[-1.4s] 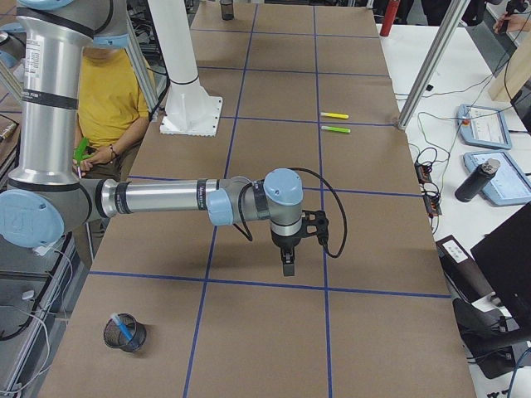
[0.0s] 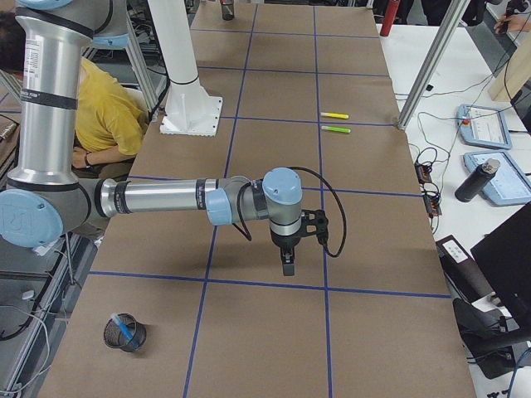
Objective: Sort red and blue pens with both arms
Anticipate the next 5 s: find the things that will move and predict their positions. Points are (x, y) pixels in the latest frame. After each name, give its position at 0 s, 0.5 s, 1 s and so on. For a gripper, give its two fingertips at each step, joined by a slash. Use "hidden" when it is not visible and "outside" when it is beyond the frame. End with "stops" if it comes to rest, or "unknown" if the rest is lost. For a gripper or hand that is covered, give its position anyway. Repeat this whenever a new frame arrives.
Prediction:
robot's left gripper: outside outside outside outside outside outside outside outside/(288, 3) stops

